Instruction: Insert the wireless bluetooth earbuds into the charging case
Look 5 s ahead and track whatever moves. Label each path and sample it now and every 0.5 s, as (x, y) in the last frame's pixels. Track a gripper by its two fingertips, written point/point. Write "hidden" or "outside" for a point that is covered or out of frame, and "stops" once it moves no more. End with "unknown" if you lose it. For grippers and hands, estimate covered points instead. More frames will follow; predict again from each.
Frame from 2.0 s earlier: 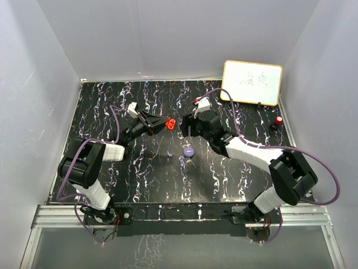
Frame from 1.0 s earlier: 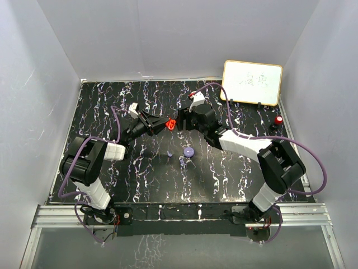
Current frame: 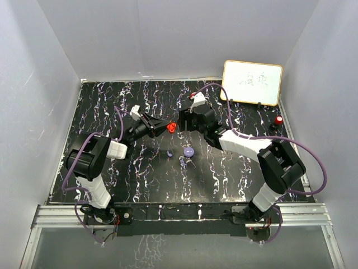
red earbud charging case: (171, 127) (171, 126) (171, 123) (171, 123) (171, 123) (171, 122) (172, 123) (169, 124) (167, 125) (165, 122) (165, 122)
robot's left gripper: (170, 125)/(170, 122) (170, 124)/(170, 122) (170, 122)/(170, 119) (170, 121)/(170, 119) (170, 121)/(170, 118) (170, 121)/(170, 118) (170, 123)/(170, 120) (166, 126)/(167, 123) (164, 123)/(166, 121) (162, 121)/(165, 118) (143, 125)/(150, 118)
robot's right gripper: (178, 121)/(190, 118) (186, 133)/(199, 130) (172, 140)/(185, 132) (167, 131)/(181, 125) (167, 128)/(181, 123) (170, 127)/(185, 123) (174, 125)/(189, 121) (185, 124)/(202, 121) (188, 127)/(206, 123) (189, 132)/(208, 128) (188, 134)/(206, 130)

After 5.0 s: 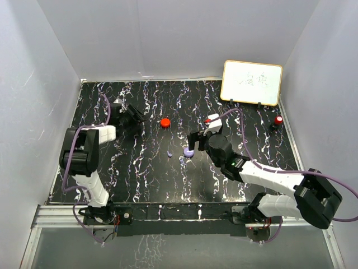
purple earbud charging case: (189, 152) (189, 152) (189, 152) (189, 152) hidden hidden (183, 141) (181, 141) (180, 142) hidden hidden
robot's left gripper: (141, 126)/(148, 118) (148, 134)/(157, 129) (149, 135)/(159, 130) (150, 135)/(159, 130) (151, 135)/(160, 130) (157, 137)/(165, 132) (168, 140)/(174, 135) (175, 140)/(179, 137) (179, 140)/(182, 138) stops
robot's right gripper: (188, 135)/(206, 130) (185, 149)/(201, 145) (181, 152)/(196, 148) (181, 153)/(195, 149) (182, 154)/(193, 150) (186, 151)/(195, 147) (179, 141)/(188, 136) (176, 143)/(184, 137) (176, 145)/(183, 138) (175, 145)/(183, 138) (172, 145)/(185, 135)

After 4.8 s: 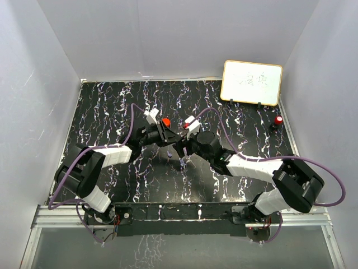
purple earbud charging case: hidden (182, 141) (187, 133) (189, 130) (194, 135) (196, 135) (197, 135) (198, 136) (199, 139) stops
robot's left gripper: (181, 140)/(182, 138) (183, 137)/(184, 136) (186, 130)/(187, 129) (188, 127)/(188, 126) (194, 132)/(194, 131) (196, 131)/(196, 129) (197, 132)/(197, 130) (197, 132)/(198, 131) (197, 134)/(198, 132) (198, 137)/(199, 136) (198, 139)/(200, 138)
robot's right gripper: (173, 145)/(184, 136) (180, 136)/(195, 127) (192, 134)/(202, 132) (199, 136)/(205, 137) (200, 133)/(205, 134) (200, 134)/(204, 135) (200, 134)/(203, 135) (201, 135)/(202, 135) (201, 137)/(203, 137) (204, 134)/(206, 135) (204, 133)/(209, 134)

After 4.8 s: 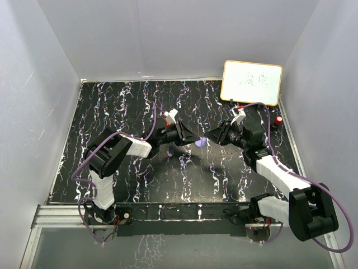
purple earbud charging case: (200, 142) (200, 138) (195, 135) (189, 132) (189, 129) (193, 132) (194, 136) (191, 137) (188, 138) (185, 139) (184, 135)
robot's left gripper: (198, 140)/(200, 138) (199, 134)/(199, 133) (192, 135)/(193, 133) (184, 130)/(185, 128) (188, 128)/(189, 126) (191, 131)/(191, 129) (192, 135)/(192, 133) (188, 134)/(188, 132) (188, 137)/(189, 135) (183, 137)/(185, 135) (182, 135)/(183, 132)
robot's right gripper: (205, 133)/(207, 133) (204, 133)/(211, 134) (206, 132)/(214, 132) (204, 132)/(211, 133) (203, 139)/(209, 139) (202, 131)/(208, 131) (202, 131)/(210, 131) (207, 127)/(218, 123) (201, 137)/(210, 130) (193, 132)/(203, 127) (193, 132)/(198, 139)

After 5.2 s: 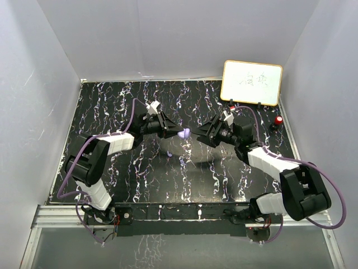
purple earbud charging case: (184, 134) (187, 133) (190, 135) (190, 135) (191, 135) (191, 133) (192, 131) (193, 130) (192, 130) stops
robot's left gripper: (182, 132)/(183, 129) (187, 132)/(188, 130) (189, 133)/(190, 131) (190, 133)/(191, 131) (189, 133)/(191, 129) (182, 135)/(187, 130) (173, 134)/(179, 132) (176, 134)/(182, 132) (179, 131)/(185, 129) (184, 131)/(191, 130) (185, 131)/(191, 130)
robot's right gripper: (192, 131)/(197, 138) (192, 130)/(195, 137) (192, 129)/(194, 134) (193, 130)/(193, 133) (193, 130)/(193, 132) (194, 129)/(195, 132) (195, 127)/(196, 130) (196, 126)/(196, 129) (196, 125)/(196, 128) stops

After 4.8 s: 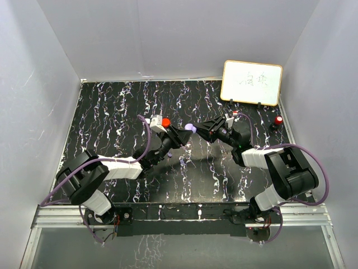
purple earbud charging case: (191, 128) (191, 127) (190, 128) (189, 128) (188, 129) (188, 130) (188, 131) (177, 125) (169, 127) (169, 134) (169, 137)
robot's left gripper: (185, 132)/(191, 130) (184, 130)/(190, 128) (184, 129)/(190, 128) (185, 127)/(189, 126) (184, 126)/(187, 126) (183, 126)/(186, 125) (183, 126)/(186, 125) (174, 122)/(176, 120) (165, 125)/(165, 122) (171, 135)/(170, 132) (170, 139)/(169, 135)
robot's right gripper: (194, 124)/(193, 127) (194, 123)/(193, 126) (193, 124)/(193, 127) (192, 124)/(191, 127) (189, 126)/(189, 129) (189, 125)/(188, 129) (187, 122)/(186, 131) (187, 124)/(187, 133) (193, 127)/(199, 133) (197, 132)/(205, 136) (198, 136)/(207, 136)

